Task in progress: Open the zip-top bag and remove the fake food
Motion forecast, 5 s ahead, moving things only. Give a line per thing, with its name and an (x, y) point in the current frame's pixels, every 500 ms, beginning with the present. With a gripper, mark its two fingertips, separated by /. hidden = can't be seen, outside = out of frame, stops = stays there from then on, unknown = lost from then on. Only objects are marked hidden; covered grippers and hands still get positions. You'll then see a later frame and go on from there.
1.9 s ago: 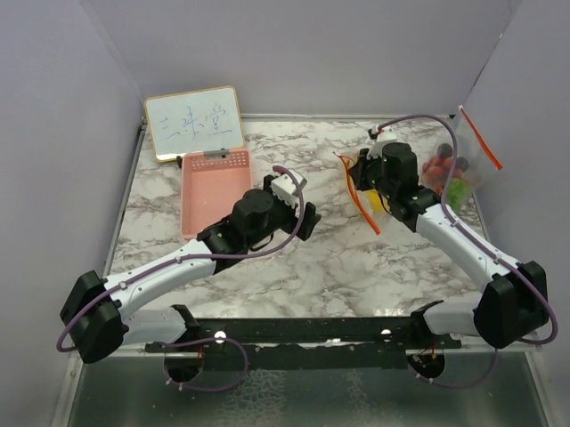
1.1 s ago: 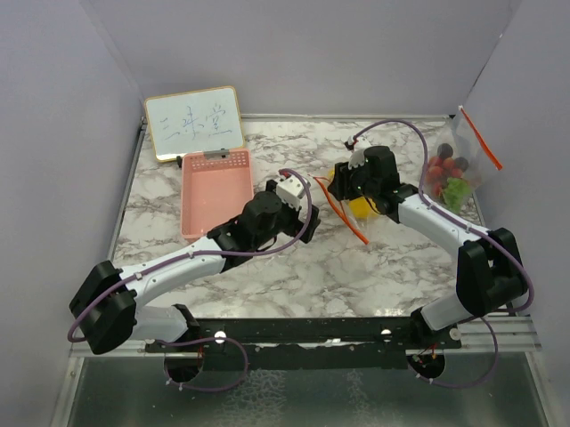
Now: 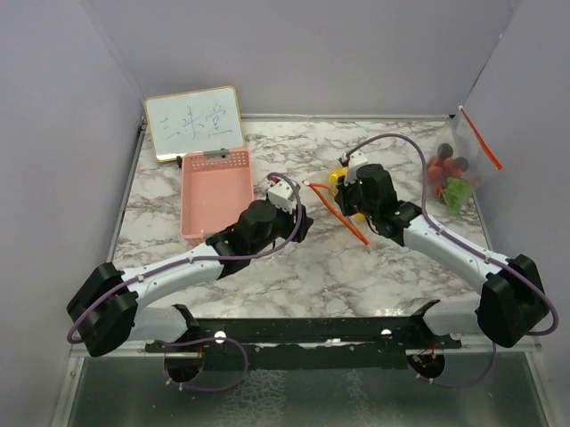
robot's left gripper: (298, 213)/(312, 220) (323, 210)/(325, 211) (331, 201)/(333, 201) (341, 191)/(343, 191) (318, 212)/(324, 212) (329, 213)/(348, 221) (338, 209)/(351, 216) (346, 213)/(359, 222) (351, 211)/(362, 219) (350, 217)/(352, 219) (344, 218)/(356, 226)

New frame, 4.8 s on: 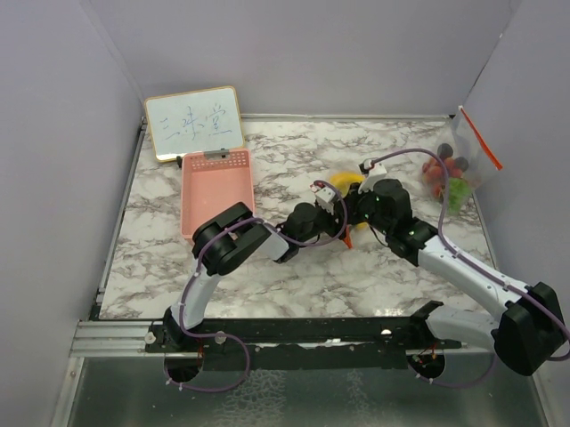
clear zip-top bag with orange zipper: (352, 205) (351, 205) (351, 203) (350, 199) (351, 201) (347, 212) (344, 219) stops
yellow fake mango: (363, 216) (369, 213) (369, 214) (371, 209) (372, 207) (365, 218) (359, 224) (354, 227) (346, 233) (342, 235) (341, 235)
yellow fake banana: (351, 183) (350, 185) (348, 187) (348, 179) (348, 179) (343, 190) (340, 193) stops
yellow-green fake fruit: (348, 193) (347, 194) (346, 196) (347, 190) (349, 190) (344, 200) (341, 205) stops
robot's left gripper: (345, 213)/(357, 222) (349, 221)/(359, 225) (341, 218)/(354, 224) (347, 216)/(363, 224) (352, 220)/(355, 221) (340, 232)/(341, 233) (330, 231)/(340, 237) (327, 227)/(342, 237) (333, 222)/(351, 233) (335, 221)/(351, 231) (331, 232)/(343, 239)
robot's right gripper: (334, 203)/(335, 203) (328, 202)/(328, 202) (325, 203)/(325, 203) (319, 209)/(319, 208) (319, 211)/(320, 211) (326, 190)/(344, 189) (351, 194)/(372, 198) (368, 211)/(378, 216) (357, 218)/(357, 219) (353, 226)/(354, 226) (356, 224)/(357, 224)

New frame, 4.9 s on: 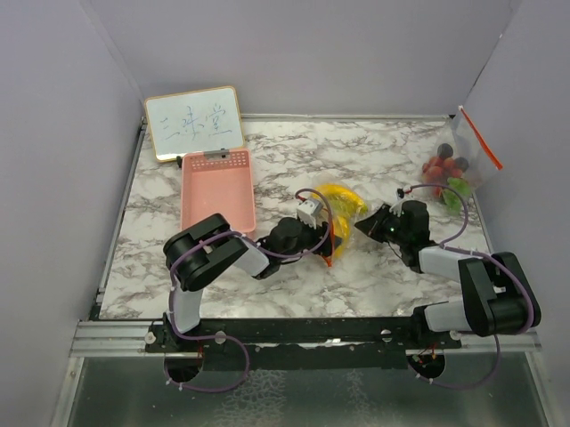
yellow fake mango: (340, 235) (345, 237) (346, 235) (345, 238) (343, 240) (329, 238) (307, 229) (252, 201) (213, 192) (221, 185) (212, 186)
robot's left gripper: (328, 232)/(342, 240) (332, 230)/(337, 232) (327, 229)/(341, 235) (334, 226)/(347, 232) (340, 233)/(355, 240) (337, 237)/(349, 242) (312, 223)/(326, 229) (236, 195)/(254, 193) (202, 190)/(219, 181) (204, 175)/(229, 163) (234, 195)/(263, 191)
robot's right gripper: (356, 224)/(357, 224) (360, 222)/(361, 223) (360, 221)/(361, 221) (359, 225)/(359, 225) (354, 228)/(354, 228) (355, 225)/(356, 225) (367, 214)/(368, 214) (372, 202)/(372, 202) (371, 208)/(371, 208) (369, 209)/(371, 210) (374, 211)/(378, 212)

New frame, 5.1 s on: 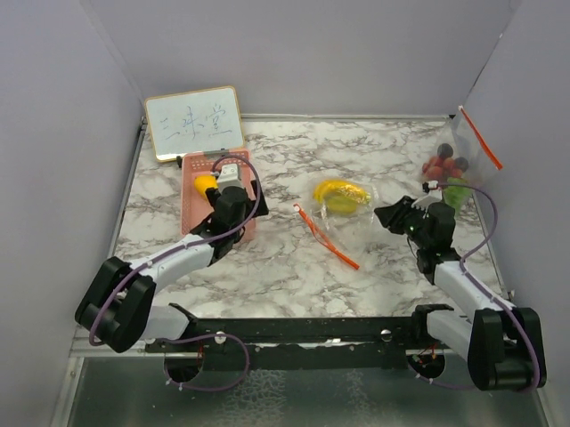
yellow fake mango: (209, 187) (219, 180) (214, 187) (213, 185) stops
yellow fake banana: (342, 189) (342, 189) (342, 189) (343, 188) (345, 186) (346, 185) (346, 183) (346, 183) (346, 183) (338, 187) (327, 190)
yellow-green fake fruit: (341, 203) (341, 203) (341, 203) (345, 200) (349, 197) (349, 195) (348, 194) (349, 195) (350, 194) hidden (322, 204)
robot's left gripper: (234, 200)/(263, 196) (275, 218)/(300, 219) (294, 242)/(316, 244) (272, 236)/(296, 232) (274, 238)/(298, 235) (282, 241)/(305, 239) (283, 241)/(306, 239) (283, 240)/(305, 239) (297, 241)/(314, 243) (319, 233)/(329, 234) (322, 231)/(329, 231)
robot's right gripper: (376, 209)/(380, 210) (375, 223)/(376, 223) (337, 228)/(344, 225) (316, 244)/(332, 236) (335, 230)/(336, 230) (325, 222)/(344, 217) (321, 228)/(346, 219) (331, 219)/(343, 215) (338, 209)/(339, 208) (313, 208)/(313, 208) (307, 206)/(308, 205)

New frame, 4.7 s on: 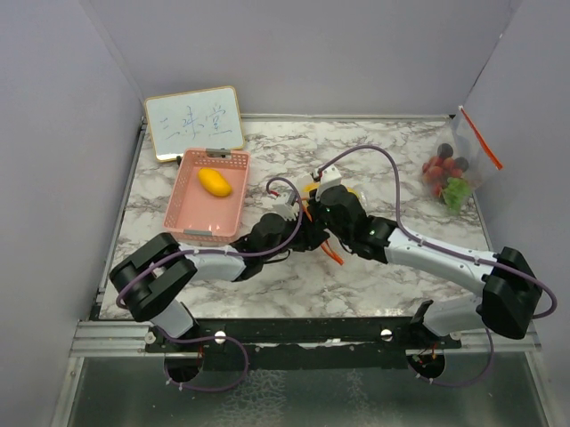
clear zip-top bag with orange zipper: (335, 217) (328, 216) (327, 212) (329, 214) (330, 214) (330, 213) (321, 216) (311, 221) (332, 205) (391, 203) (358, 228)
yellow fake banana: (332, 191) (324, 189) (323, 191) (323, 195) (324, 193) (325, 192) (314, 195) (303, 201) (325, 189) (400, 212) (372, 228)
yellow-green fake fruit: hidden (322, 204) (319, 204) (318, 205) hidden hidden (314, 209) (305, 214) (335, 195) (396, 218) (371, 231)
robot's left gripper: (321, 234)/(329, 234) (320, 233)/(326, 233) (309, 231)/(316, 232) (315, 222)/(322, 222) (328, 219)/(333, 219) (337, 218)/(337, 218) (310, 223)/(310, 223) (289, 229)/(289, 229) (322, 205)/(322, 205) (359, 193)/(359, 193) (321, 228)/(325, 228)
robot's right gripper: (308, 208)/(309, 207) (313, 199)/(314, 198) (320, 197)/(321, 197) (320, 198)/(321, 198) (319, 199)/(320, 199) (319, 199)/(320, 198) (324, 195)/(325, 195) (317, 200)/(318, 200) (345, 177)/(345, 177) (388, 161)/(389, 161) (353, 202)/(354, 202)

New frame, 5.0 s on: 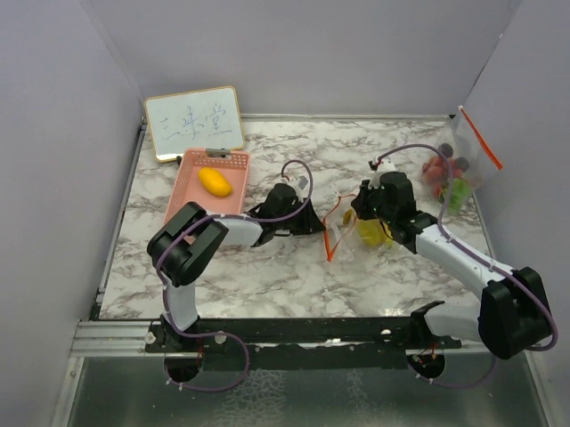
yellow fake banana: (372, 228) (379, 228) (378, 226) (376, 224) (372, 219) (379, 215) (382, 214) (387, 214) (383, 217) stops
robot's left gripper: (320, 228)/(325, 228) (317, 215)/(319, 215) (330, 228)/(330, 228) (344, 236)/(344, 236) (338, 226)/(345, 224) (343, 218)/(352, 217) (346, 216)/(355, 215) (347, 216)/(355, 216) (352, 213)/(358, 213) (349, 213)/(358, 213) (359, 223)/(364, 223)
robot's right gripper: (353, 202)/(354, 202) (342, 195)/(354, 193) (352, 189)/(359, 188) (360, 199)/(365, 199) (369, 206)/(377, 207) (375, 208)/(385, 209) (370, 207)/(372, 208) (385, 190)/(397, 194) (382, 197)/(386, 198) (381, 200)/(383, 201) (380, 201)/(381, 201)

